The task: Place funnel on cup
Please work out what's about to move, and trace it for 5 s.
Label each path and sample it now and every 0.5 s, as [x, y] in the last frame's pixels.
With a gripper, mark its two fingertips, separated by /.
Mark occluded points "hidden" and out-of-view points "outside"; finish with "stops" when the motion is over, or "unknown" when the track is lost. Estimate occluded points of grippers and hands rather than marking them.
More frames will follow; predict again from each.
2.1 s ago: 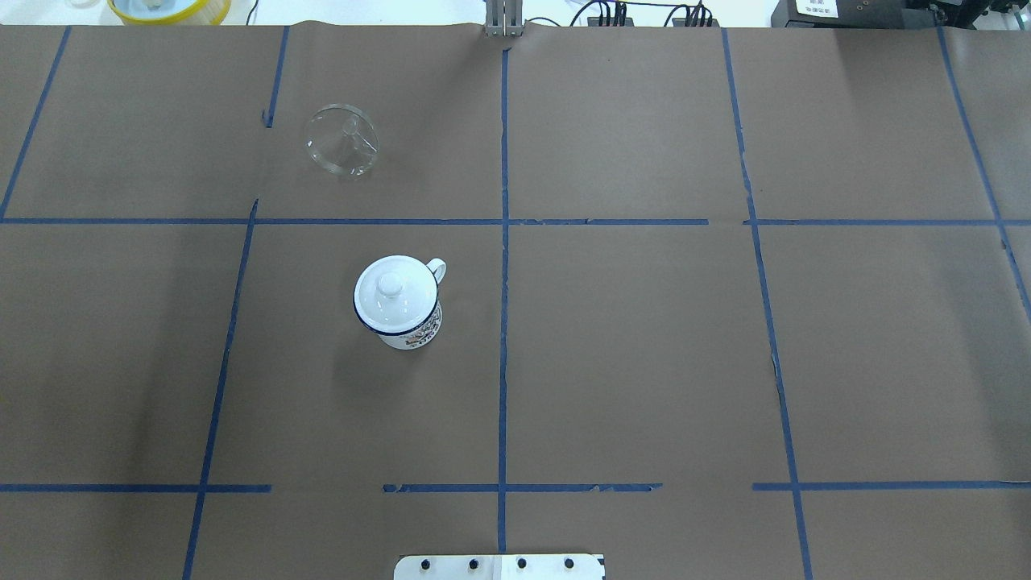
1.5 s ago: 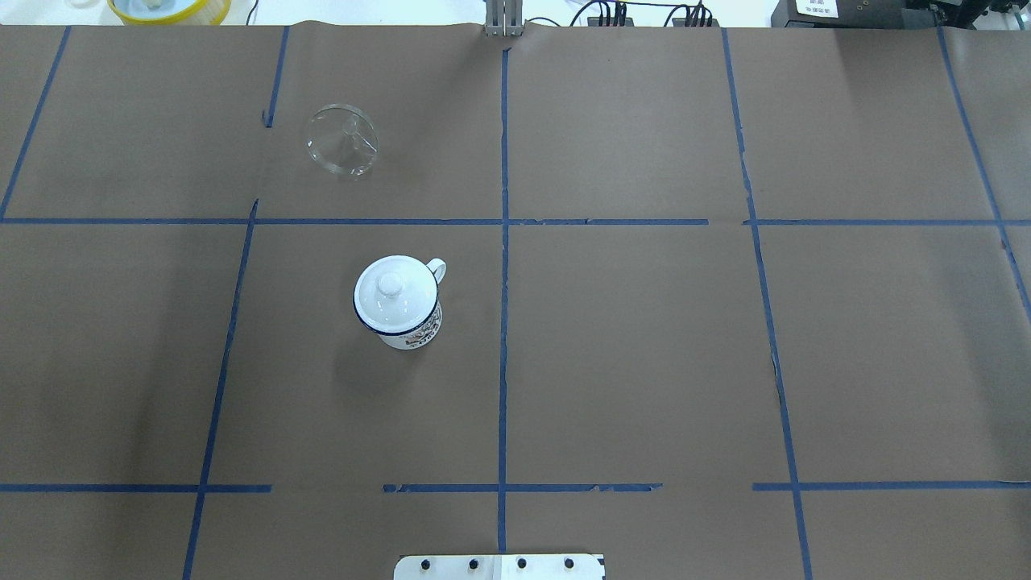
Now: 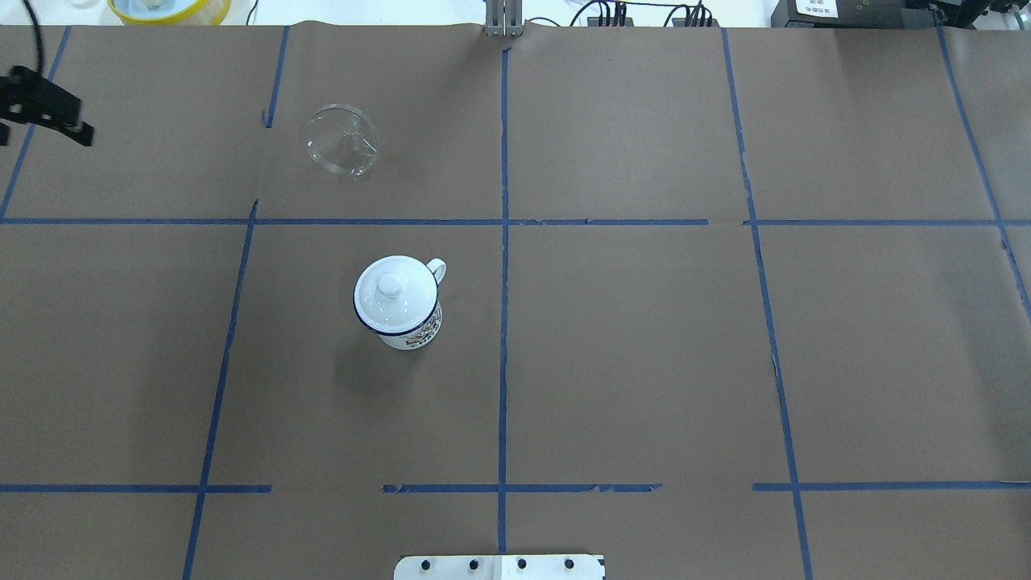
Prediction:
white cup lid with knob: [395, 293] [395, 293] [395, 293] [395, 293] [395, 293] [395, 293] [395, 293] [395, 293] [395, 293] [394, 292] [339, 266]
robot's left gripper: [10, 138]/[87, 139] [169, 180]/[243, 180] [272, 225]/[345, 220] [324, 267]/[395, 260] [351, 283]/[411, 276] [363, 285]/[412, 280] [371, 290]/[412, 286] [371, 291]/[410, 287] [375, 291]/[409, 287] [380, 289]/[406, 286] [338, 263]/[366, 259]

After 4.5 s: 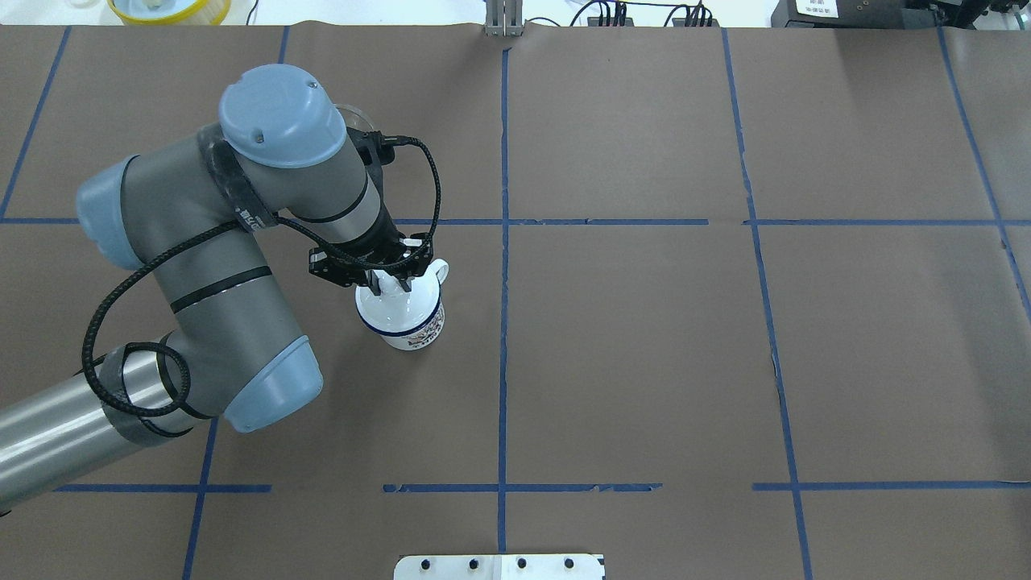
white cup lid with knob: [396, 293] [341, 267] [306, 266] [285, 283] [267, 298] [288, 301] [300, 303] stops
robot's left gripper: [380, 289]/[406, 286] [342, 265]/[370, 261] [248, 271]/[276, 268] [246, 295]/[270, 291] [248, 298]/[272, 295] [253, 300]/[288, 294] [242, 297]/[303, 286] [252, 248]/[309, 215] [302, 179]/[332, 124] [335, 161]/[355, 106] [346, 155]/[365, 102]

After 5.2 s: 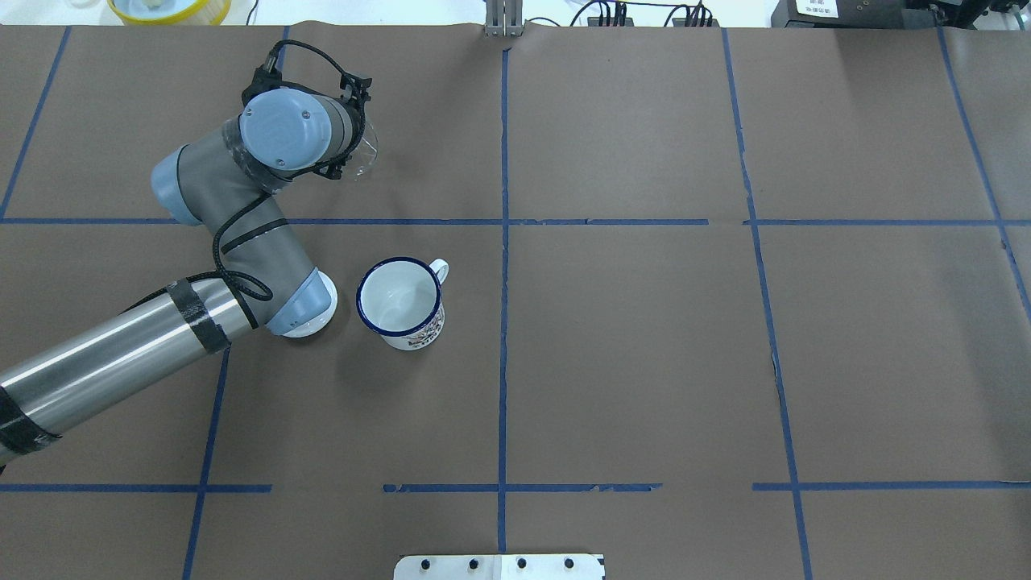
clear glass funnel: [341, 140] [342, 141] [343, 143] [336, 143] [324, 138] [307, 180] [309, 223] [358, 265] [395, 291] stops
robot's left gripper: [345, 154]/[363, 100] [345, 147]/[362, 95] [352, 130]/[360, 105] [354, 92]/[354, 89] [348, 93]/[350, 90] [344, 153]/[347, 151] [354, 204]/[357, 202] [403, 252]/[407, 251] [428, 283]/[431, 282] [428, 284]/[432, 283] [401, 283]/[450, 271]

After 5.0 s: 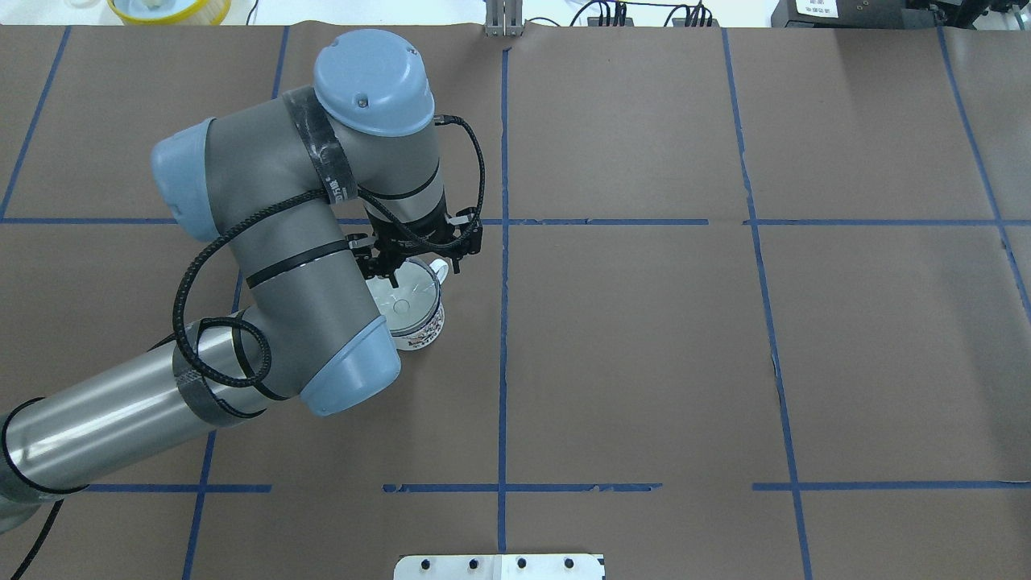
robot's left gripper: [399, 281]/[451, 269] [351, 272]/[426, 254] [230, 197]/[307, 185] outside/[68, 151] outside outside outside outside outside outside outside

